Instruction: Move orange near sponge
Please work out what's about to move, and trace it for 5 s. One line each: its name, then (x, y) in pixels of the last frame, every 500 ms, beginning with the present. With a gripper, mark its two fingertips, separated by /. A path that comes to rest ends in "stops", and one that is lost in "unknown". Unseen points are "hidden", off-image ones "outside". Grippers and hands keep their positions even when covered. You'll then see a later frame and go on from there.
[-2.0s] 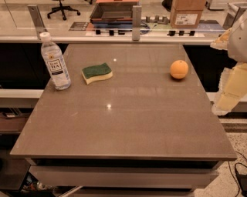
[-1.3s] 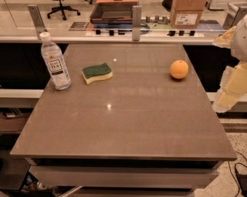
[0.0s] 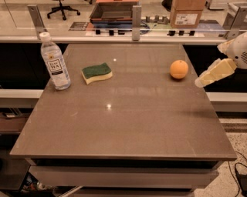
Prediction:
robot gripper: (197, 83)/(218, 47) (190, 78)/(212, 48) (180, 76)/(202, 49) (174, 77)/(195, 51) (169, 79)/(189, 53) (165, 80)/(182, 55) (163, 78)/(177, 57) (163, 74)/(171, 62) (163, 73)/(169, 62) stops

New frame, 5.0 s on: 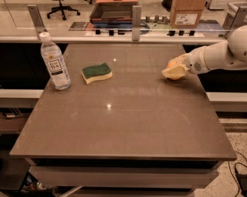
orange: (175, 70) (175, 70) (175, 70) (175, 70) (173, 63) (170, 55) (162, 50) (153, 54) (144, 61) (135, 67) (126, 70)
robot gripper: (163, 73)/(169, 63) (163, 73)/(169, 63) (163, 73)/(169, 63) (163, 73)/(168, 63) (161, 66)/(167, 55) (157, 58)/(163, 47) (149, 53)/(156, 42) (140, 57)/(146, 46) (132, 64)/(137, 53) (123, 70)/(128, 59) (113, 73)/(119, 62)

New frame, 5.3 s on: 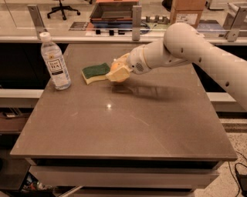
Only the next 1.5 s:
orange: (119, 72) (116, 75) (114, 77) (113, 77)
robot gripper: (107, 76)/(112, 64) (104, 79)/(109, 67) (102, 80)/(107, 68) (101, 80)/(106, 68)

